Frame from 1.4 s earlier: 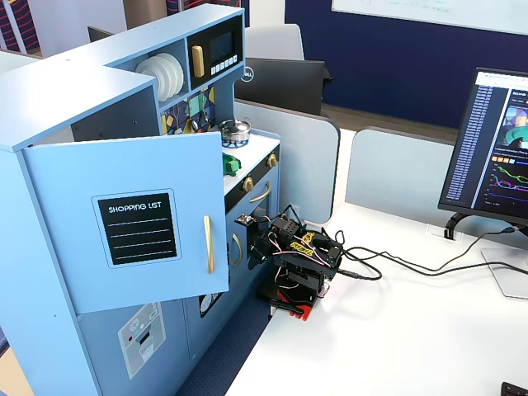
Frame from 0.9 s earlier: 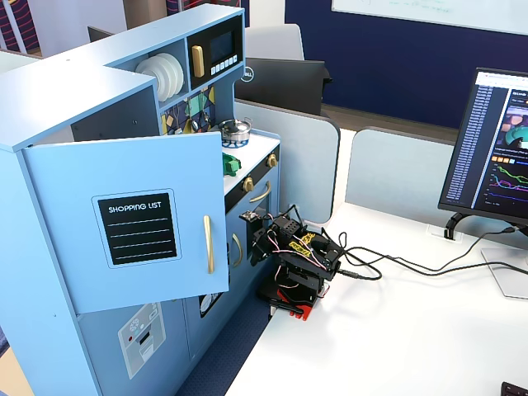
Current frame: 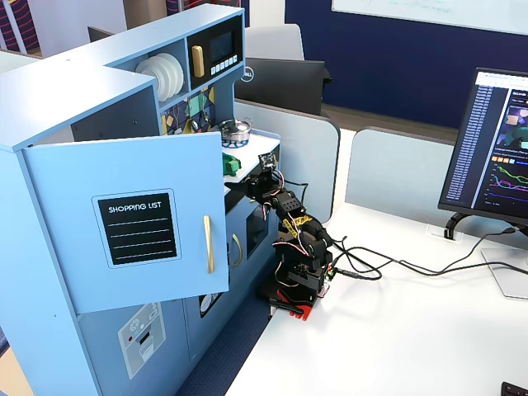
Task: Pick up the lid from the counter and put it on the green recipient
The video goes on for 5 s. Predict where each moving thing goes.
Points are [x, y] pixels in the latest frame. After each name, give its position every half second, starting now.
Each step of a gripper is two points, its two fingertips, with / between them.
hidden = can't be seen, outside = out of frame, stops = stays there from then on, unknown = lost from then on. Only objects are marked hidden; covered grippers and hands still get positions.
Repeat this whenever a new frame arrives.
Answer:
green lid: [224, 164] [224, 164] [223, 164] [220, 159] [215, 144] [211, 135] hidden hidden hidden hidden hidden
black robot gripper: [224, 185]/[227, 182] [222, 177]/[225, 174] [216, 171]/[220, 168] [209, 168]/[212, 163] [206, 153]/[210, 149] [202, 145]/[205, 141] [196, 147]/[199, 143] [190, 153]/[193, 148] [188, 159]/[191, 155] [188, 163]/[191, 159] [189, 164]/[191, 160]

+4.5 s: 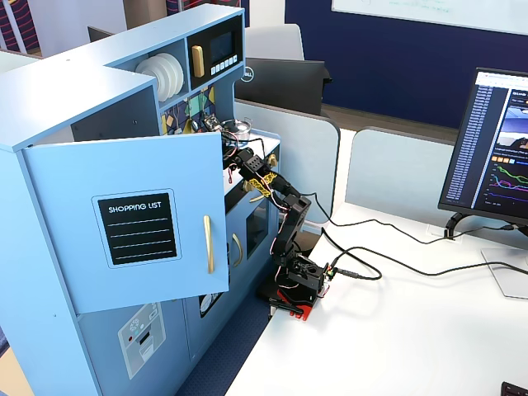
black robot gripper: [188, 163]/[191, 159] [189, 164]/[191, 160] [189, 164]/[191, 160] [188, 164]/[194, 157] [188, 164]/[197, 155] [189, 164]/[198, 154] [203, 159]/[213, 148] [229, 196]/[242, 183] [243, 248]/[249, 242] [247, 257]/[251, 254] [250, 266]/[252, 265]

